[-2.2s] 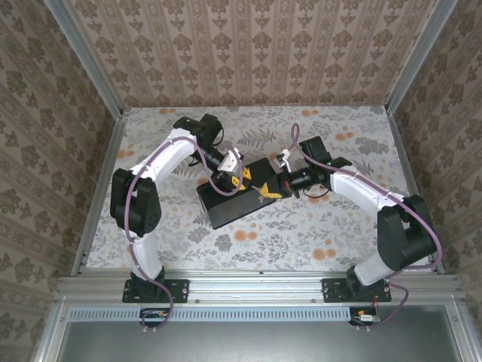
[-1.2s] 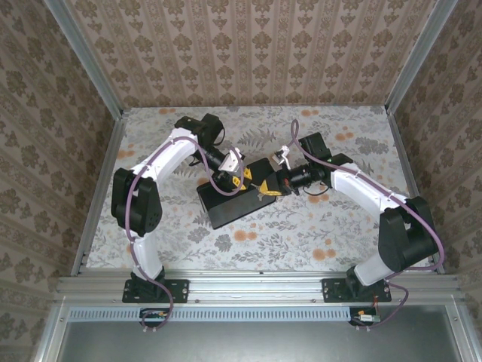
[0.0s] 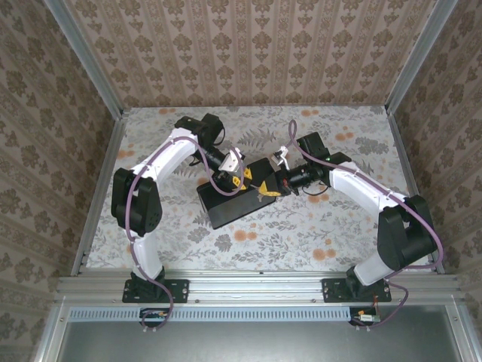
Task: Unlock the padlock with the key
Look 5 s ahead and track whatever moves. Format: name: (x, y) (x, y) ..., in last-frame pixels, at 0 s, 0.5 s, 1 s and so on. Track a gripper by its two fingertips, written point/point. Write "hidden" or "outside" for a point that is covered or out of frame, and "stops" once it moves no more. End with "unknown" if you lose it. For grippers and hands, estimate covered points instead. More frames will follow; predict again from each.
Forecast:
robot's right gripper: (260, 192)/(261, 192) (259, 191)/(260, 191) (259, 188)/(259, 188) (256, 187)/(257, 188) (250, 184)/(250, 184) (262, 176)/(269, 180) (261, 189)/(267, 181) (251, 184)/(257, 171) (251, 185)/(254, 176) (251, 183)/(253, 177) (251, 180)/(252, 179)

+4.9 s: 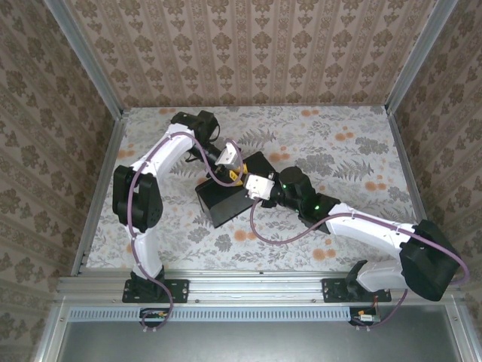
dark tin box with Starry Night lid: (235, 189) (233, 191) (235, 192) (235, 192) (235, 192) (236, 191) (246, 180) (255, 175) (257, 175) (260, 175) (262, 175)
small metal padlock: (243, 178) (245, 179) (247, 179) (238, 178) (235, 177) (237, 176) (245, 165) (254, 160) (256, 160) stops
small keys on a ring: (249, 189) (252, 184) (254, 186) (253, 186) (254, 186) (255, 185) (255, 181) hidden hidden hidden (322, 200)
robot's left gripper: (246, 177)/(242, 183) (248, 178)/(244, 184) (252, 170)/(247, 184) (235, 149)/(235, 164) (210, 145)/(220, 152) (206, 160)/(217, 165) (221, 175)/(230, 180) (236, 177)/(241, 180) (242, 177)/(246, 180) (241, 172)/(248, 176) (235, 159)/(243, 164)
robot's right gripper: (251, 181)/(252, 179) (252, 184)/(252, 183) (253, 188)/(258, 185) (251, 178)/(261, 171) (245, 182)/(251, 177) (249, 180)/(251, 180) (253, 172)/(255, 173) (261, 165)/(264, 166) (267, 151)/(270, 152) (327, 155)/(329, 157) (322, 183)/(332, 190)

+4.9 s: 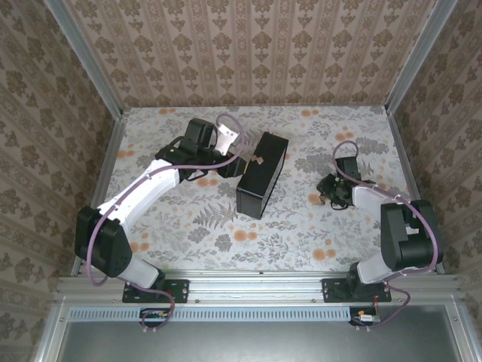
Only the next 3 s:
dark tin box with Starry Night lid: (262, 175) (262, 175) (250, 170) (232, 165) (233, 168) (233, 171) (233, 172)
small metal padlock: (259, 160) (259, 160) (251, 156) (240, 151) hidden hidden hidden
robot's left gripper: (239, 162)/(246, 166) (234, 159)/(241, 162) (239, 166)/(246, 167) (223, 158)/(230, 160) (225, 163)/(235, 165) (147, 171)/(174, 171) (148, 174)/(174, 174)
robot's right gripper: (322, 187)/(328, 192) (298, 174)/(300, 175) (259, 190)/(260, 190) (239, 181)/(243, 182) (269, 177)/(277, 180) (324, 171)/(350, 174) (323, 169)/(349, 170)

